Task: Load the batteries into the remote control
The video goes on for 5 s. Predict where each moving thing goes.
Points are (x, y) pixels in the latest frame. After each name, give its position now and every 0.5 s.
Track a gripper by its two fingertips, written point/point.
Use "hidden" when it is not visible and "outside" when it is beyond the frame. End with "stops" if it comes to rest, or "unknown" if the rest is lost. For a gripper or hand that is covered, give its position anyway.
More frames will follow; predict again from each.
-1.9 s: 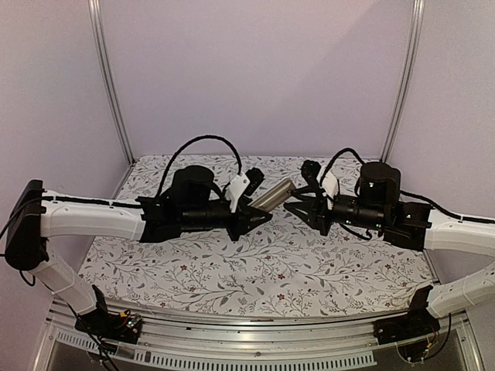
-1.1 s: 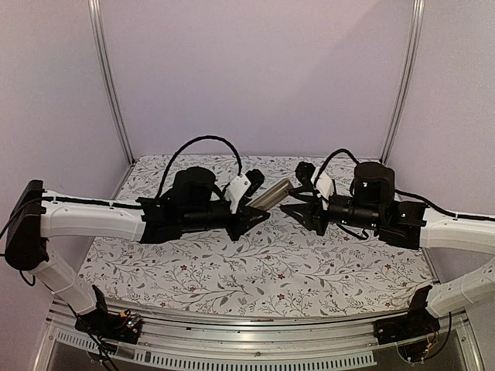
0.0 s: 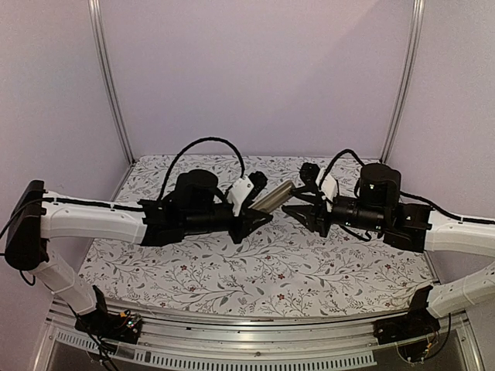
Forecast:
grey remote control: (270, 199) (269, 199) (268, 199) (266, 199) (267, 203) (270, 201) (269, 195) (268, 189) (266, 187) stops
grey battery cover: (281, 199) (279, 198) (278, 198) (275, 198) (277, 202) (281, 200) (279, 195) (278, 188) (276, 186) stops
robot's left gripper: (268, 213)/(272, 218) (268, 213)/(272, 217) (266, 214)/(270, 218) (263, 214)/(267, 219) (268, 215)/(272, 220) (267, 213)/(270, 218) (268, 206)/(271, 210) (266, 204)/(270, 208) (265, 202)/(269, 206) stops
robot's right gripper: (283, 207)/(291, 192) (281, 206)/(290, 189) (279, 209)/(288, 192) (276, 209)/(282, 196) (263, 223)/(266, 213) (281, 197)/(285, 191) (286, 195)/(290, 189) (285, 199)/(289, 193) (281, 187)/(285, 181) (284, 180)/(287, 175) (282, 180)/(285, 176)

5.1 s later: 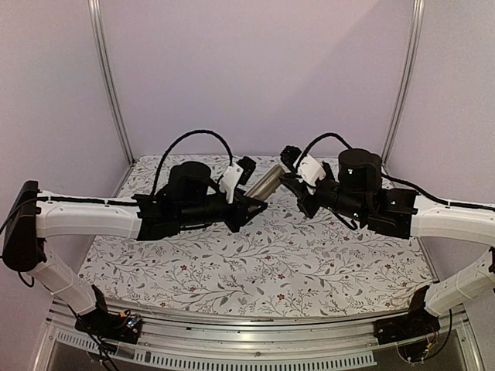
robot's right gripper: (282, 180)/(285, 177) (280, 180)/(281, 178) (280, 183)/(282, 181) (277, 186)/(279, 184) (277, 185)/(283, 177) (277, 181)/(284, 172) (274, 186)/(280, 177) stops

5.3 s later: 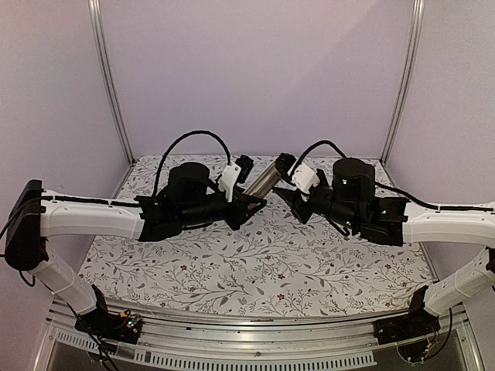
grey remote control: (261, 184) (261, 184) (261, 185) (262, 188) (266, 194) (267, 200) (266, 206) (266, 209) (266, 213) (267, 211) (268, 205)
grey battery cover: (271, 182) (270, 182) (270, 183) (272, 186) (277, 193) (280, 199) (279, 206) (279, 209) (279, 213) (280, 210) (281, 203)
robot's left gripper: (262, 199)/(266, 203) (262, 200)/(266, 204) (262, 200)/(266, 203) (262, 200)/(266, 203) (266, 207)/(269, 211) (265, 215)/(267, 221) (265, 222)/(266, 227) (264, 222)/(266, 228) (263, 226)/(265, 233) (266, 225)/(268, 231) (265, 215)/(268, 221)
robot's right gripper: (274, 188)/(282, 177) (274, 187)/(282, 177) (272, 186)/(280, 176) (272, 187)/(278, 179) (294, 175)/(303, 161) (295, 193)/(299, 177) (293, 201)/(296, 187) (291, 203)/(292, 194) (287, 211)/(289, 202) (277, 219)/(279, 206) (290, 204)/(295, 186)

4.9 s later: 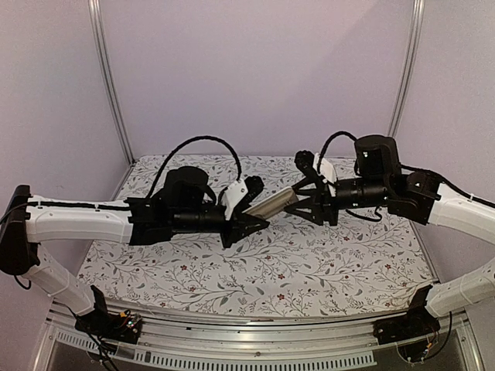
grey remote control: (268, 206) (266, 200) (264, 194) (262, 189) (260, 190) (258, 191) (257, 192) (257, 192) (245, 182) (248, 183) (253, 198)
grey battery cover: (282, 204) (279, 198) (276, 191) (273, 186) (271, 187) (269, 189) (268, 190) (268, 189) (261, 226) (279, 259) (282, 267)
robot's left gripper: (265, 217)/(267, 223) (263, 209)/(265, 214) (262, 206)/(265, 210) (261, 204)/(265, 208) (261, 204)/(264, 209) (259, 206)/(262, 211) (258, 208)/(261, 212) (257, 207)/(261, 211) (242, 197)/(247, 200) (243, 198)/(247, 202) (249, 214)/(252, 219)
robot's right gripper: (286, 208)/(290, 191) (290, 196)/(295, 183) (274, 199)/(281, 184) (274, 197)/(283, 179) (274, 196)/(282, 178) (271, 196)/(277, 183) (275, 188)/(277, 184) (277, 183)/(277, 183) (270, 192)/(270, 192) (277, 194)/(282, 187) (282, 218)/(289, 174)

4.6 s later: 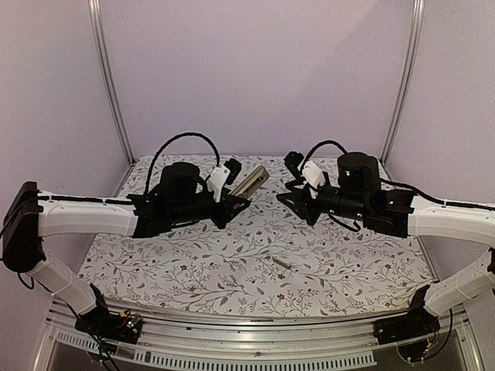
grey remote control: (248, 184) (253, 200) (255, 209) (254, 212) (250, 218) (240, 245) (242, 255) stops
robot's left gripper: (244, 199)/(248, 203) (250, 217)/(252, 221) (251, 224)/(253, 229) (251, 224)/(254, 231) (233, 198)/(249, 223) (171, 175)/(198, 182) (167, 178)/(195, 183) (166, 179)/(193, 183) (183, 190)/(202, 185) (199, 204)/(216, 194) (201, 206)/(215, 198)
robot's right gripper: (278, 196)/(286, 186) (281, 221)/(286, 175) (268, 218)/(261, 189) (266, 216)/(259, 199) (268, 223)/(264, 204) (251, 253)/(252, 239) (250, 262)/(253, 250) (251, 265)/(254, 245) (256, 192)/(269, 176) (268, 206)/(284, 195) (271, 207)/(286, 196)

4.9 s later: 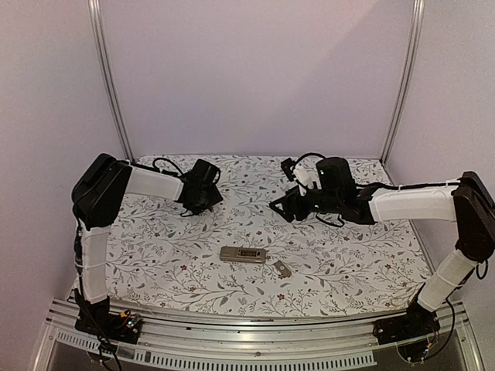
black battery with pink end: (209, 207) hidden hidden hidden hidden (223, 162) (236, 169) (248, 175) (242, 159) (239, 149) (245, 151)
robot's left gripper: (201, 205)/(216, 197) (200, 209)/(212, 203) (201, 209)/(212, 205) (201, 210)/(206, 208) (196, 217)/(198, 216) (214, 166)/(216, 166) (235, 168)/(237, 170) (247, 177)/(248, 180) (245, 154)/(245, 156) (238, 141)/(238, 143) (244, 145)/(245, 147)
robot's right gripper: (270, 206)/(285, 195) (272, 204)/(287, 192) (274, 204)/(290, 192) (278, 202)/(294, 188) (284, 198)/(301, 183) (287, 185)/(300, 164) (273, 173)/(276, 151) (264, 184)/(261, 163) (278, 174)/(278, 147) (277, 169)/(280, 147) (252, 174)/(253, 154)

